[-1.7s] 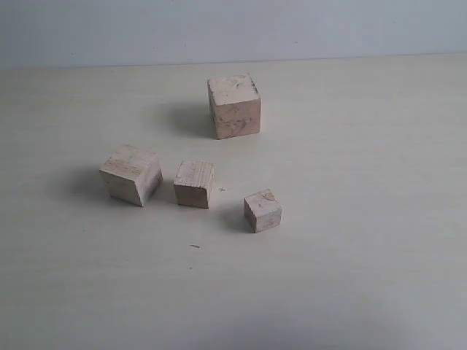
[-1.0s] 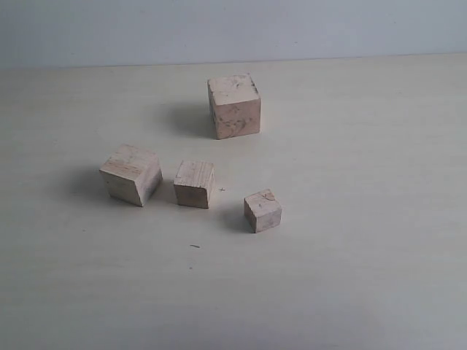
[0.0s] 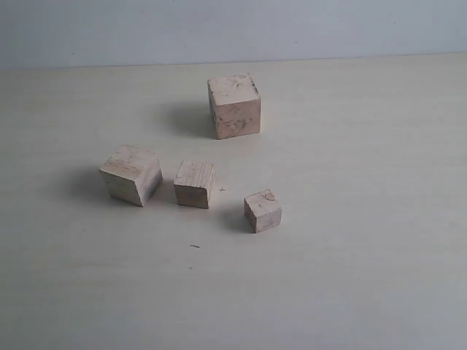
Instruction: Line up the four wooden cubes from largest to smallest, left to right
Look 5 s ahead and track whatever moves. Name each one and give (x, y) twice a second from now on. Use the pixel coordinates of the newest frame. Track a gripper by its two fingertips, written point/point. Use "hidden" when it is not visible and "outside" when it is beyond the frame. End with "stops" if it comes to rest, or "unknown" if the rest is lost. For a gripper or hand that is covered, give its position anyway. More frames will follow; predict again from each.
largest wooden cube: (234, 106) (234, 106) (234, 106) (234, 106) (234, 106) (234, 106) (237, 105) (129, 113) (63, 138) (92, 155) (114, 150)
second-largest wooden cube: (131, 174) (131, 174) (131, 174) (131, 174) (131, 174) (131, 174) (131, 174) (131, 174) (137, 173) (162, 167) (188, 160)
second-smallest wooden cube: (194, 184) (194, 184) (194, 184) (194, 184) (194, 184) (194, 184) (194, 184) (194, 184) (194, 184) (200, 184) (209, 184)
robot's right gripper: outside (357, 104)/(357, 104) (261, 50)/(294, 58) (211, 71)/(251, 61) (202, 78)/(250, 68) (205, 85)/(254, 78) (217, 104)/(256, 97) (110, 95)/(141, 64) (44, 183)/(65, 133) (78, 178)/(97, 132) (98, 183)/(114, 139)

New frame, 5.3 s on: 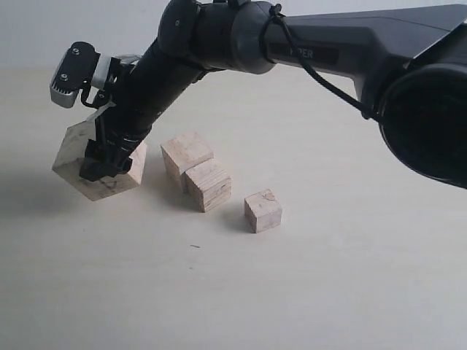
largest wooden cube: (100, 158) (109, 175) (116, 178) stops
second-largest wooden cube: (188, 160) (188, 160) (188, 160) (188, 160) (188, 160) (188, 160) (186, 165) (182, 178) (177, 191) (173, 180) (167, 177)
second-smallest wooden cube: (209, 184) (209, 184) (209, 184) (209, 184) (209, 184) (209, 184) (212, 185) (219, 188) (227, 190) stops
robot's right gripper: (84, 176)/(101, 131) (92, 192)/(108, 149) (92, 194)/(110, 147) (84, 156)/(103, 104) (138, 126)/(162, 91) (165, 145)/(201, 115) (167, 166)/(202, 137) (176, 173)/(205, 147) (188, 198)/(204, 168) (176, 192)/(184, 159) (172, 192)/(177, 159)

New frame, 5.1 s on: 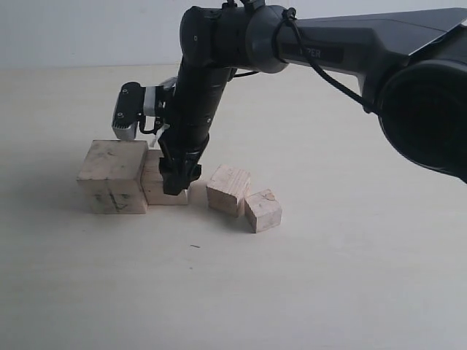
robot's right gripper: (170, 193)/(174, 160) (167, 190)/(170, 156) (166, 190)/(169, 157) (165, 194)/(169, 154) (163, 180)/(172, 140) (173, 155)/(186, 114) (220, 186)/(234, 145) (225, 187)/(242, 147) (220, 182)/(238, 143) (215, 182)/(235, 143) (219, 198)/(237, 160)

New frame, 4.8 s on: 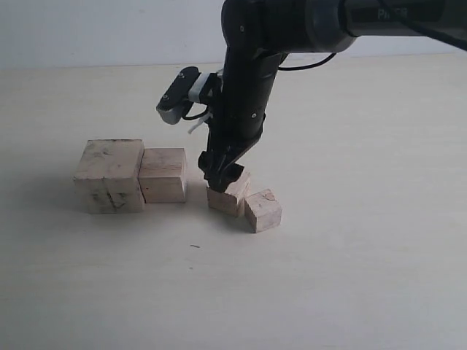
second-smallest wooden cube: (228, 190) (226, 186) (224, 181) (216, 178) (204, 177) (196, 176) stops
robot's right gripper: (216, 188)/(235, 149) (220, 200)/(238, 166) (225, 193)/(232, 164) (211, 196)/(211, 167) (201, 196)/(201, 166) (195, 193)/(197, 163) (199, 206)/(202, 166) (193, 174)/(206, 127) (229, 159)/(273, 128) (243, 209)/(289, 181) (237, 233)/(284, 208)

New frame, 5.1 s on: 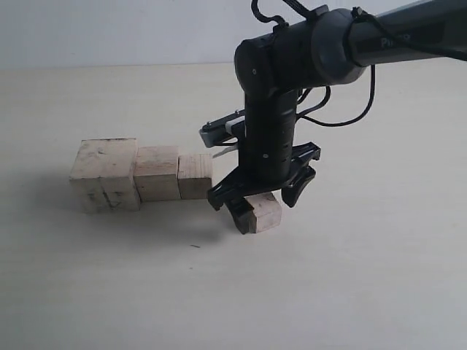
smallest wooden cube: (263, 211) (259, 191) (263, 142) (244, 174) (229, 173) (227, 173) (225, 176) (225, 176) (224, 176) (222, 175) (220, 175)
robot's right gripper: (241, 231)/(287, 206) (253, 210)/(274, 191) (267, 155)/(272, 135) (248, 187)/(250, 166) (236, 187)/(235, 164) (234, 187)/(233, 164) (231, 198)/(231, 165) (250, 160)/(252, 156) (256, 178)/(256, 177) (244, 178)/(244, 178) (239, 176)/(240, 176)

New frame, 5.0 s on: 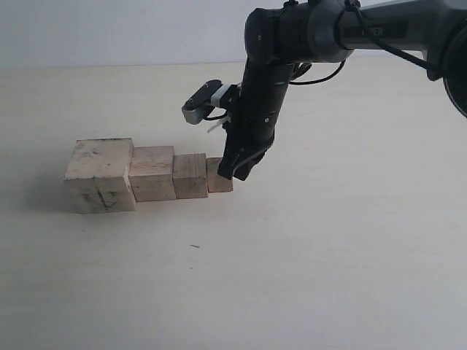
robot's right gripper: (239, 176)/(240, 176) (244, 176)/(244, 176) (282, 115)/(282, 114) (311, 49)/(311, 49) outside outside outside outside outside outside outside

